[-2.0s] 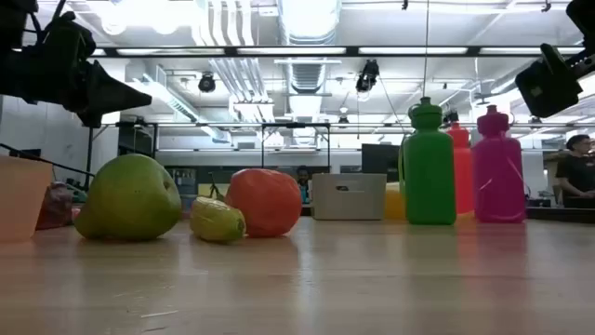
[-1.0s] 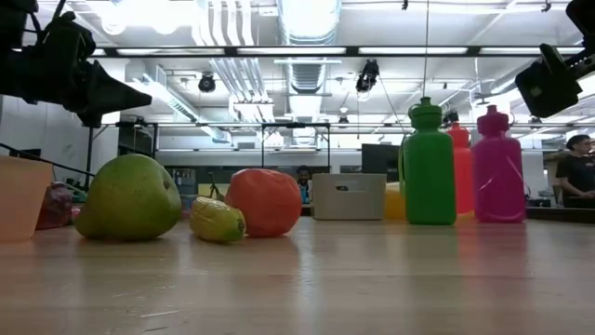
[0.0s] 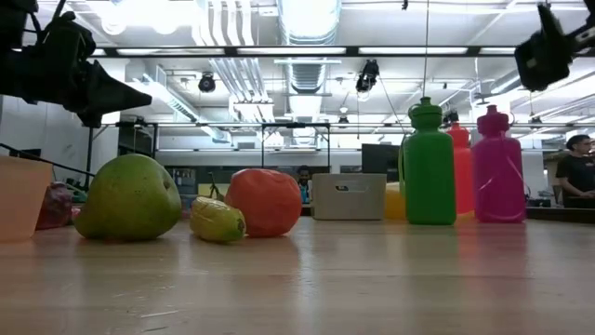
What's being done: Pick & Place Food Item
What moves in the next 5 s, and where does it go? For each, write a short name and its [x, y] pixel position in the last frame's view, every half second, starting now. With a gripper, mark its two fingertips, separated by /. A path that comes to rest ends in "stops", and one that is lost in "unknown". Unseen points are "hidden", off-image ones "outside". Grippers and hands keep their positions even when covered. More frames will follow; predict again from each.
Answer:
robot's right gripper: outside/[545, 5] outside/[517, 6] [508, 23]/[470, 62] [429, 6]/[411, 39] outside/[407, 6] [359, 81]/[362, 89] [307, 33]/[307, 55] [284, 55]/[290, 72] [320, 77]/[327, 88] [368, 27]/[376, 42] [416, 30]/[428, 41]

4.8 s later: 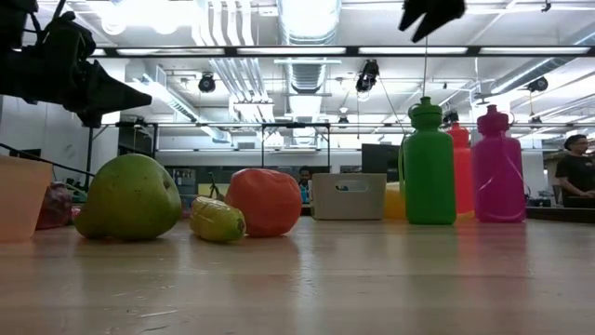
robot's right gripper: [401, 30]/[413, 42] [436, 39]/[448, 49] [433, 43]/[448, 48] [444, 51]/[466, 53] [447, 61]/[467, 60] [455, 87]/[481, 81] [416, 102]/[438, 102] [418, 104]/[442, 104] [436, 104]/[460, 103] [441, 116]/[465, 111] [428, 114]/[452, 111]

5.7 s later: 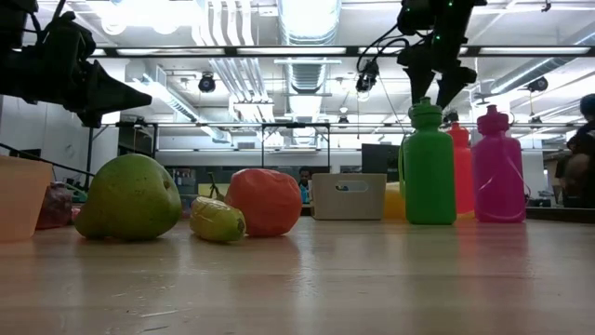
robot's right gripper: [413, 109]/[434, 114] [402, 108]/[423, 113] [405, 109]/[427, 115] [431, 111]/[453, 109] [438, 114]/[460, 111] [440, 134]/[462, 130] [440, 148]/[463, 144] [440, 153]/[459, 149] [442, 153]/[458, 150] [442, 148]/[457, 145] [445, 143]/[461, 142]

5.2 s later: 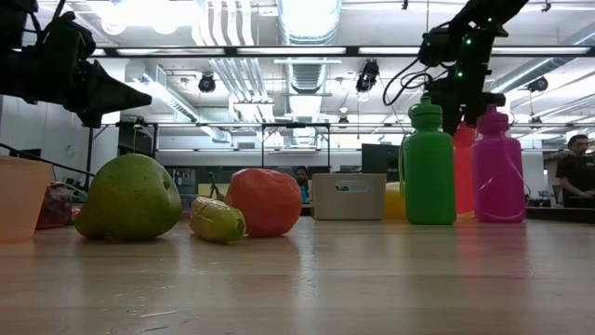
coral red water bottle: [458, 167] [459, 168] [459, 168] [459, 168] [459, 168] [453, 146] [425, 106] [376, 71] [338, 62] [310, 48] [286, 38]
robot's right gripper: [446, 144]/[462, 142] [451, 148]/[468, 147] [452, 148]/[467, 147] [453, 148]/[468, 147] [453, 148]/[469, 147] [446, 131]/[461, 131] [424, 83]/[438, 88] [384, 27]/[389, 41] [353, 25]/[355, 40] [333, 7]/[332, 28] outside/[303, 1]

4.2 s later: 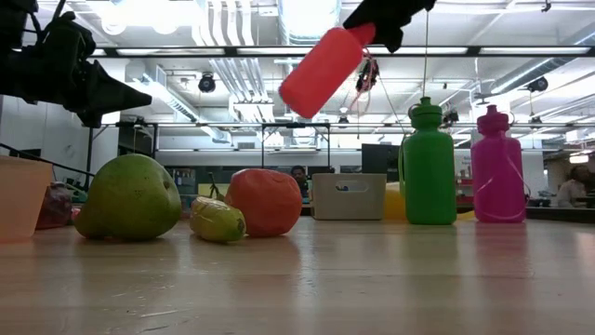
coral red water bottle: [326, 67] [298, 35] [277, 39] [250, 63] [223, 88] [215, 109] [202, 102] [250, 114] [263, 132] [261, 147] [258, 147]
small yellow fruit: [218, 220] [218, 220] [218, 220] [218, 220] [218, 220] [218, 220] [197, 222] [192, 222] stops
round red-orange fruit: [263, 202] [263, 202] [263, 202] [263, 202] [264, 202] [273, 202] [277, 202] [296, 202] [305, 202] stops
robot's right gripper: [343, 25]/[344, 42] outside/[321, 8] outside/[299, 12] outside outside/[231, 26] [222, 40]/[234, 64] [209, 15]/[223, 46] [252, 45]/[263, 67] [249, 71]/[261, 88] [251, 84]/[264, 99] [242, 79]/[263, 101]

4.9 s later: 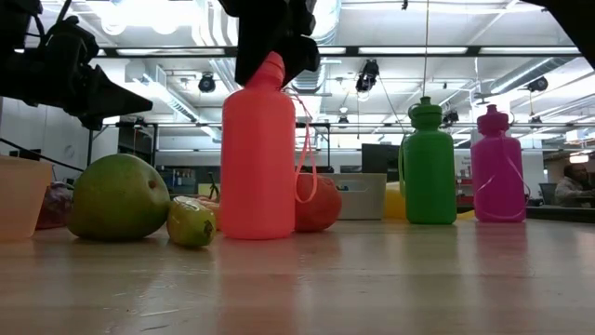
robot's right gripper: [244, 79]/[263, 100] [236, 51]/[258, 77] [229, 8]/[249, 38] outside outside outside outside/[299, 12] outside/[387, 11] outside outside outside/[401, 15]

